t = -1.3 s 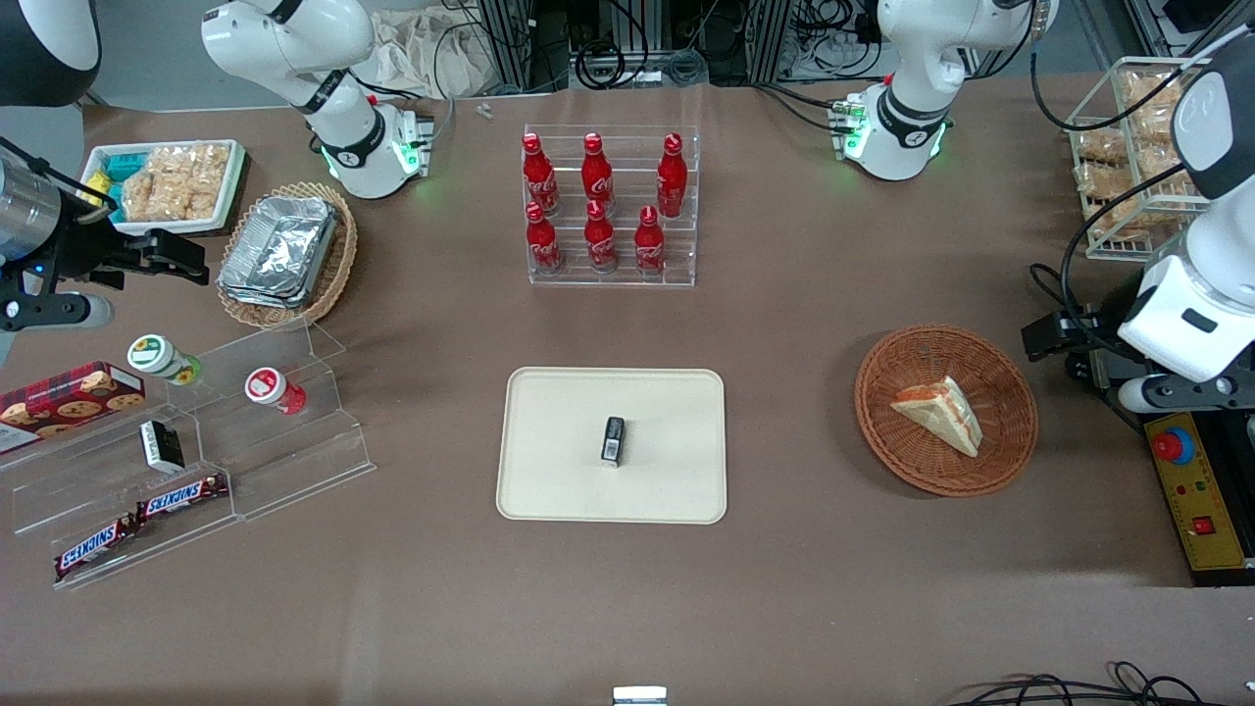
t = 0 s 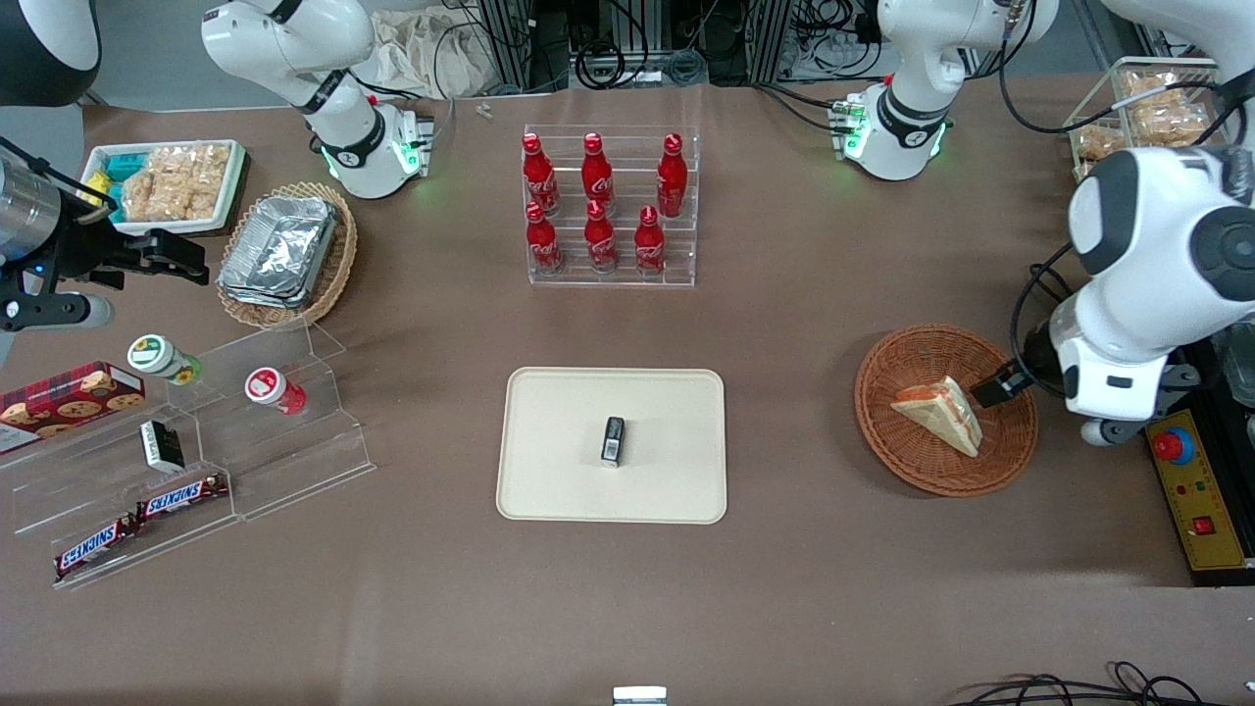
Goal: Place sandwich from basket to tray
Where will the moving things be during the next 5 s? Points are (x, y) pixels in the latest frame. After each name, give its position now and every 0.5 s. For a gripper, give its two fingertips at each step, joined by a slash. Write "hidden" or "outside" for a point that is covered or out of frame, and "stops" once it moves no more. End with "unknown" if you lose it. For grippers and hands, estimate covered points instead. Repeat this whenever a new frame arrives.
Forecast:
triangular sandwich: (941, 414) (941, 414) (941, 414) (944, 413) (946, 412) (959, 402) (949, 371) hidden hidden (694, 449) (694, 449)
gripper: (986, 404)/(1035, 366) (950, 416)/(989, 376) (937, 428)/(972, 391) (936, 426)/(968, 389) (948, 421)/(963, 402) (965, 412)/(973, 404) (949, 381)/(960, 374) (793, 382)/(806, 379) (706, 420)/(718, 419) (696, 439)/(707, 440) (691, 446)/(700, 447)

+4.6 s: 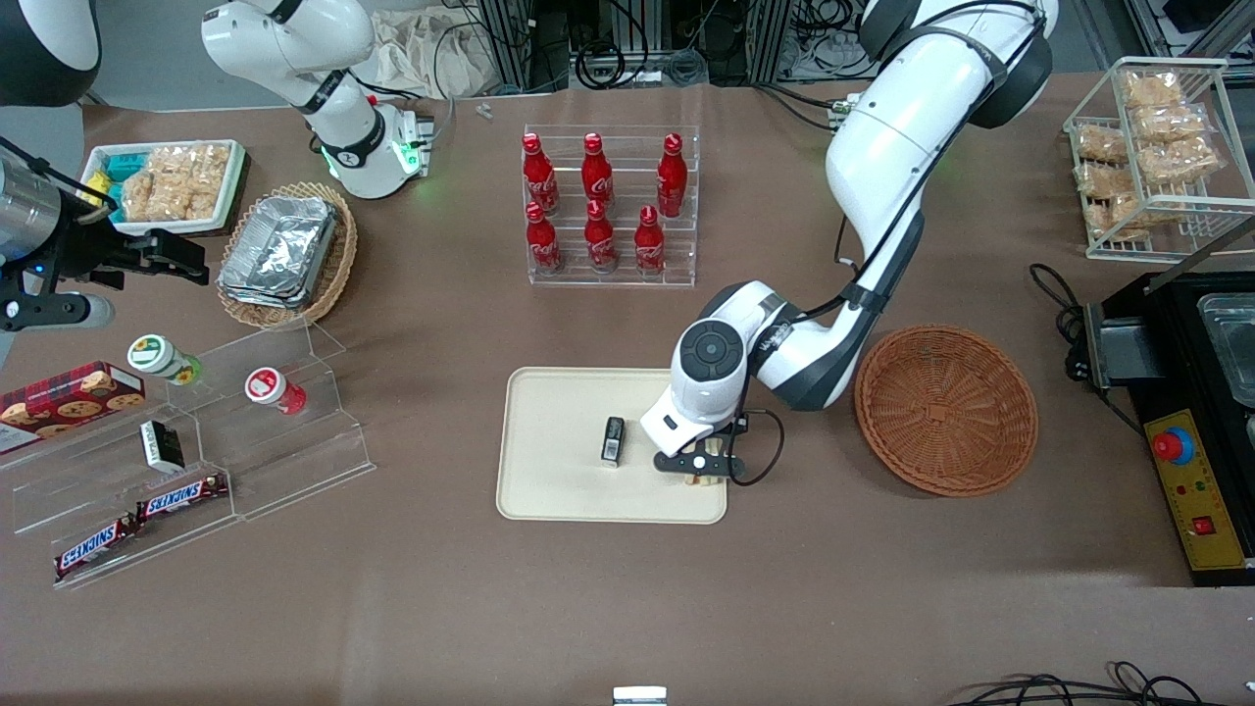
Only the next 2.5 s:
gripper: (694, 441)/(705, 441) (689, 446)/(702, 448) (676, 454)/(729, 460) (789, 423)/(862, 418) (934, 326)/(1014, 315) (1023, 310)/(1109, 307)

